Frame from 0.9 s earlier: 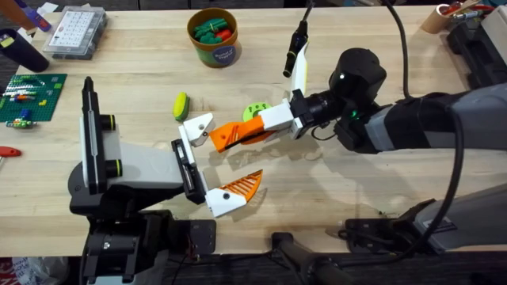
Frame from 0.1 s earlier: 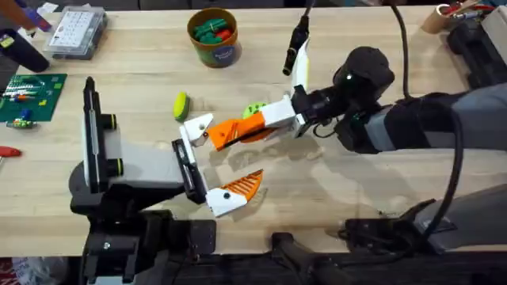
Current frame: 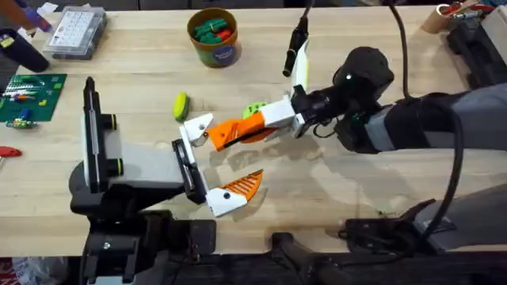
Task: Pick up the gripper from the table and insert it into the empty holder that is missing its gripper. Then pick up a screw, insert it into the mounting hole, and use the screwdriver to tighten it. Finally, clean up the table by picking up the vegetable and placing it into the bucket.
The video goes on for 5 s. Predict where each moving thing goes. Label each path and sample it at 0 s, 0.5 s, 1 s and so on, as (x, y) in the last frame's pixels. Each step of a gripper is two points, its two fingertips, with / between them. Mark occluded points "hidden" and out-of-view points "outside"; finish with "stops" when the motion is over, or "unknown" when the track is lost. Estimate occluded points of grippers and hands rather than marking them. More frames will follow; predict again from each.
orange gripper finger: (230, 133) (230, 133) (228, 132) (225, 133) (222, 133) (220, 130) (219, 129) (217, 128) stops
robot's right gripper: (239, 134)/(239, 134) (239, 134)/(239, 134) (237, 131)/(237, 131) (236, 131)/(236, 131) (231, 132)/(231, 132) (226, 129)/(226, 129) (222, 132)/(222, 132) (217, 131)/(217, 131) (218, 126)/(218, 126) stops

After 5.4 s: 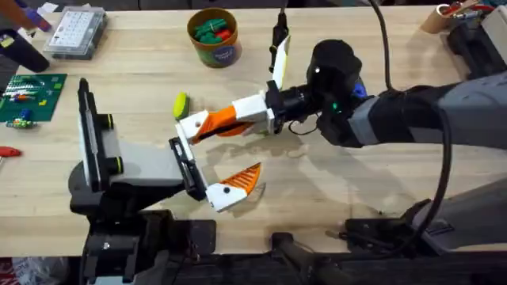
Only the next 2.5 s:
robot's right gripper: (214, 127)/(214, 127) (214, 127)/(214, 127) (204, 120)/(215, 136) (205, 119)/(215, 136) (224, 107)/(234, 123) (243, 78)/(252, 95)

